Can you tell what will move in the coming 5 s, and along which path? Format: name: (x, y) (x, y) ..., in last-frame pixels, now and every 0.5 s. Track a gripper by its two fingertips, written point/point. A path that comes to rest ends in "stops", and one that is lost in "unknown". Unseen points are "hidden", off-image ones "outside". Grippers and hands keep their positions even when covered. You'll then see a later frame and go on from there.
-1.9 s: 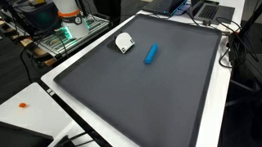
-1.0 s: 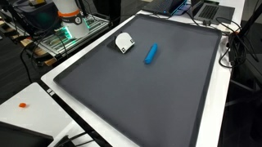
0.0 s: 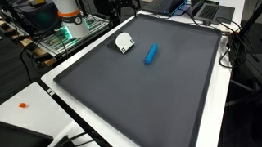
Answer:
white dough scraper: (124, 42) (124, 42) (124, 42) (124, 42) (124, 42) (124, 42) (124, 42) (125, 42) (126, 42) (129, 37) (136, 32)
gripper: (119, 19)/(135, 17) (124, 27)/(138, 26) (121, 32)/(135, 32) (117, 32)/(131, 34) (117, 33)/(130, 36) (119, 37)/(132, 39) (120, 39)/(133, 41) (122, 41)/(132, 42) (126, 42)/(129, 43) (129, 40)/(129, 40) (137, 28)/(138, 28)

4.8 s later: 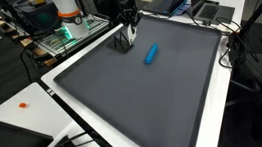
white dough scraper: (132, 33) (142, 30) (151, 26) (157, 26) (158, 27) (159, 27) (159, 31) (158, 35) (158, 38) (159, 40) (158, 42)
gripper: (132, 33)/(133, 33) (145, 23)/(146, 22) (154, 23)/(154, 23) (157, 28)/(157, 28) (158, 28)/(158, 28) (159, 28)/(159, 27) (159, 32)/(160, 31) (158, 37)/(158, 37) (158, 40)/(158, 40) (159, 42)/(159, 41) (158, 43)/(158, 43)

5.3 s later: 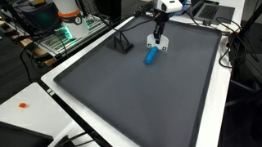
white dough scraper: (158, 42) (155, 42) (154, 41) (156, 37) (159, 33) (159, 34) (157, 38) (155, 41) (155, 42) (154, 44) (154, 45)
gripper: (158, 43)/(158, 43) (156, 44)/(156, 44) (154, 42)/(155, 42) (155, 38)/(155, 38) (159, 34)/(159, 33) (159, 35)/(159, 35) (157, 39)/(157, 38) (155, 42)/(156, 42) (155, 44)/(155, 43) stops

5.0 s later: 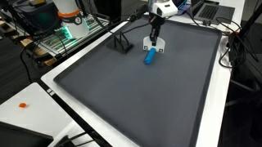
white dough scraper: (154, 45) (154, 42) (154, 40) (157, 37) (157, 38) (157, 40) (154, 43) (152, 45) stops
gripper: (154, 45)/(154, 45) (154, 43)/(154, 43) (154, 41)/(154, 41) (157, 38)/(157, 37) (159, 38)/(159, 37) (156, 42)/(157, 41) (154, 45)/(154, 45) (152, 47)/(152, 47) (151, 48)/(151, 48) (151, 47)/(152, 47) (151, 46)/(151, 46)

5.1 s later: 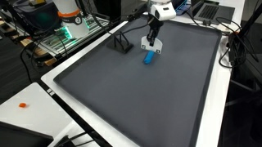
white dough scraper: (151, 45) (154, 41) (155, 42) (152, 46) (150, 48) (149, 50) (149, 51) (149, 50) (150, 47) (153, 40) (153, 30)
gripper: (151, 46)/(152, 45) (154, 42)/(155, 42) (155, 43)/(155, 43) (152, 47)/(152, 46) (150, 50)/(150, 49) (149, 51)/(150, 51) (148, 52)/(149, 52) (149, 51)/(149, 50) (148, 50)/(148, 49) (153, 42)/(153, 41) (154, 29)/(155, 29)

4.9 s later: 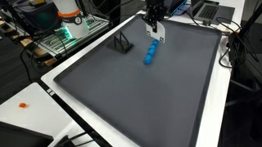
white dough scraper: (155, 31) (147, 26) (137, 29) (130, 32) (128, 35) (126, 37) (125, 40) (125, 42) stops
gripper: (155, 32)/(156, 32) (147, 27)/(147, 26) (137, 28)/(137, 28) (131, 31)/(132, 31) (128, 35)/(129, 35) (127, 37)/(127, 37) (126, 41)/(127, 41) stops

